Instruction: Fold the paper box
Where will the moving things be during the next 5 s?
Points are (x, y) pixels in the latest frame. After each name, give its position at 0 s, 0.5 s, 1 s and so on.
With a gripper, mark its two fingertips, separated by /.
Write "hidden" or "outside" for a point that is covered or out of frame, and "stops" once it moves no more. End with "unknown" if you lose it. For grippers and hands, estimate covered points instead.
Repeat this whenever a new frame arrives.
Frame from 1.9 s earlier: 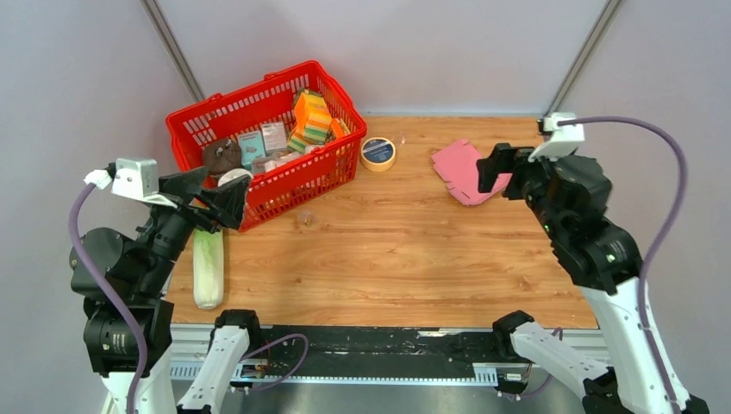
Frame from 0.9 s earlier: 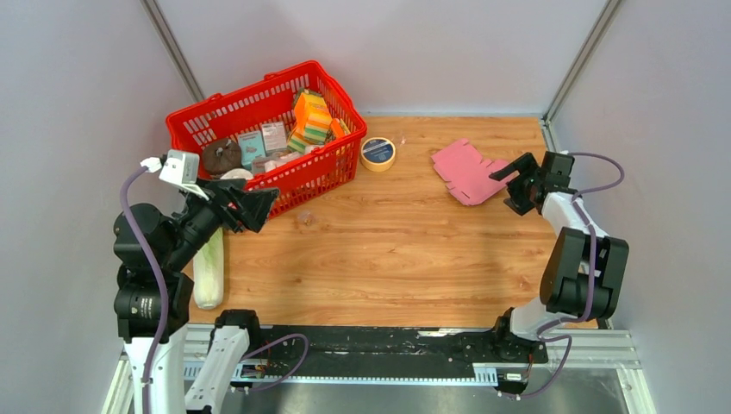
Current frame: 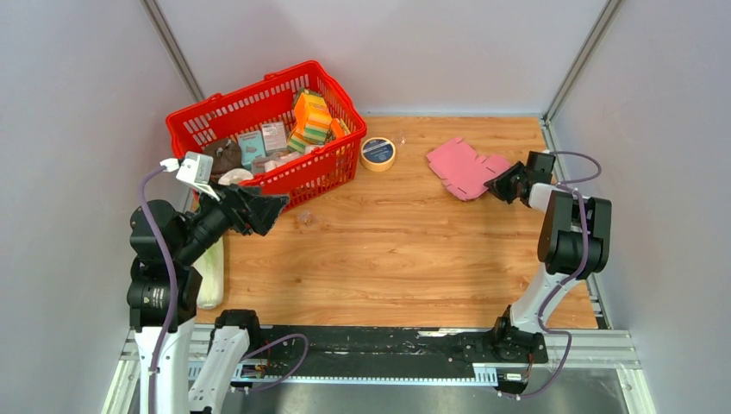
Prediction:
pink paper box: (466, 169) (457, 174) (437, 196) (402, 242) (378, 257) (371, 259) (372, 260) (376, 267) stops
robot's left gripper: (262, 187)/(287, 193) (292, 193)/(312, 200) (329, 183)/(344, 192) (348, 190)/(362, 209) (346, 198)/(360, 219) (360, 222)/(360, 222) (358, 233)/(358, 233) (361, 237)/(361, 237) (344, 205)/(350, 217) (361, 199)/(365, 204) (368, 208)/(371, 213)
robot's right gripper: (487, 183)/(489, 186) (486, 182)/(486, 182) (461, 191)/(461, 191) (423, 230)/(423, 230) (403, 231)/(403, 231) (393, 230)/(395, 226) (384, 230)/(387, 222) (384, 231)/(383, 230) stops

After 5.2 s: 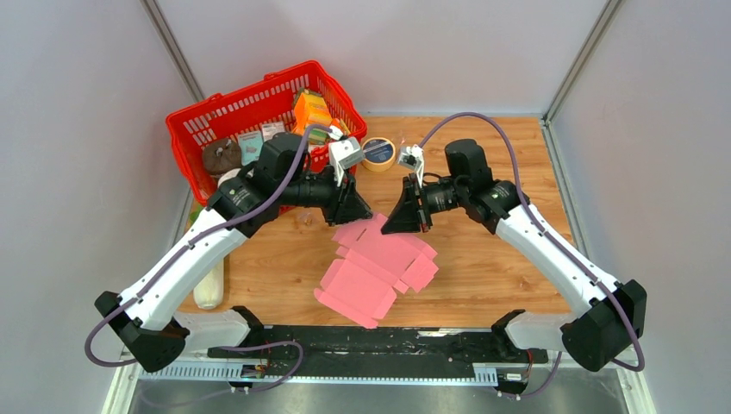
pink paper box: (376, 269) (368, 270) (370, 260) (374, 246) (372, 242) (375, 245) (378, 250) (382, 255) (383, 258) (380, 255) (377, 247)
robot's left gripper: (371, 211)/(373, 215) (381, 220)/(383, 225) (351, 215)/(353, 219) (337, 216)/(337, 216) (344, 220)/(344, 220) (357, 227)/(357, 227) (353, 222)/(360, 227) (360, 207)/(370, 212) (368, 210)/(371, 212) (368, 210)/(368, 210) (362, 205)/(362, 205)
robot's right gripper: (382, 230)/(382, 230) (376, 226)/(376, 226) (385, 216)/(385, 216) (387, 211)/(387, 211) (385, 206)/(385, 206) (382, 209)/(382, 209) (386, 212)/(386, 212) (380, 220)/(380, 220) (378, 224)/(378, 224) (376, 222)/(386, 216) (399, 191)/(430, 203)

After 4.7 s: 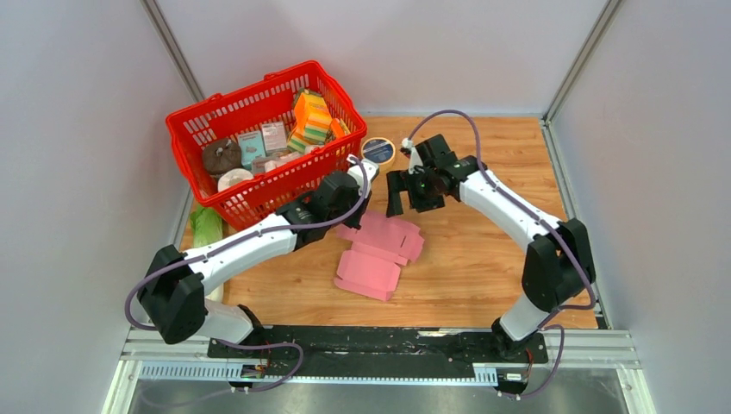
pink paper box: (378, 253) (377, 243) (380, 235) (381, 234) (383, 234) (386, 234) (389, 233) (392, 231) (395, 226) stops
robot's left gripper: (364, 210)/(364, 210) (360, 200)/(360, 200) (359, 195)/(359, 195) (359, 195)/(359, 195) (359, 197)/(359, 197) (358, 204)/(363, 205) (347, 220)/(350, 222) (354, 227)/(358, 228) (358, 225)/(361, 226) (351, 218)/(359, 219) (345, 226)/(348, 227)
robot's right gripper: (390, 214)/(417, 209) (389, 185)/(411, 211) (390, 193)/(398, 218) (385, 197)/(390, 215) (385, 199)/(387, 206) stops

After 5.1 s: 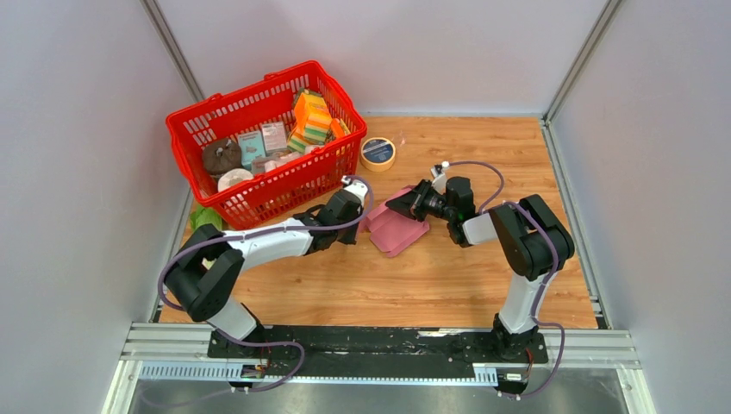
robot's left gripper: (351, 230)/(354, 231) (364, 225)/(368, 227) (361, 232)/(370, 236) (360, 227)/(373, 233) (364, 220)/(376, 225) (363, 218)/(375, 223) (359, 217)/(370, 221) (378, 230)/(383, 233) (387, 236)/(387, 236) (376, 245)/(376, 245) (374, 244)/(374, 244)

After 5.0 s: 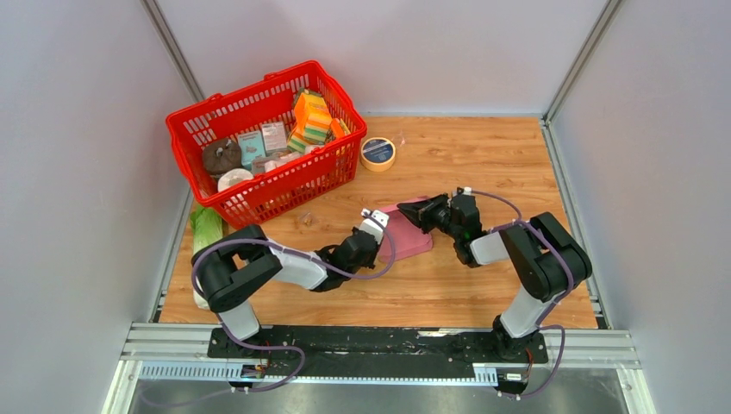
robot's left gripper: (374, 244)/(374, 244) (364, 235)/(369, 238) (346, 227)/(356, 232) (373, 220)/(382, 226) (370, 218)/(380, 224) (370, 215)/(382, 221) (370, 212)/(372, 213) (372, 205)/(372, 205) (374, 206)/(374, 206) (372, 209)/(372, 209) (361, 213)/(361, 213)

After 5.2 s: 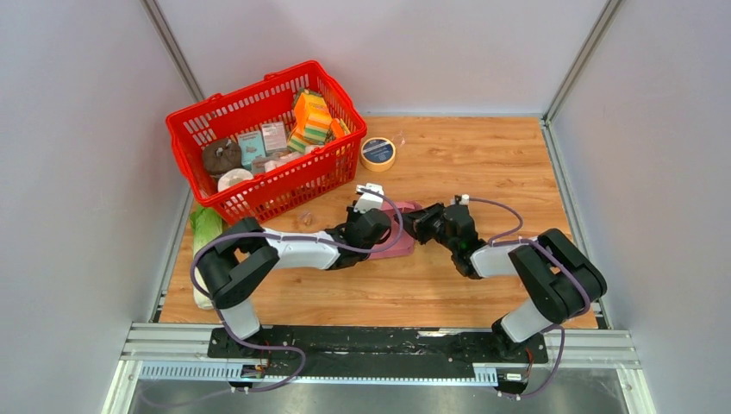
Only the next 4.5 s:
robot's right gripper: (396, 214)/(396, 216) (392, 203)/(399, 218) (386, 207)/(397, 222) (410, 211)/(433, 219) (400, 212)/(423, 214) (395, 206)/(413, 209) (393, 210)/(409, 212) (385, 205)/(398, 214) (389, 200)/(396, 215) (415, 212)/(438, 222)

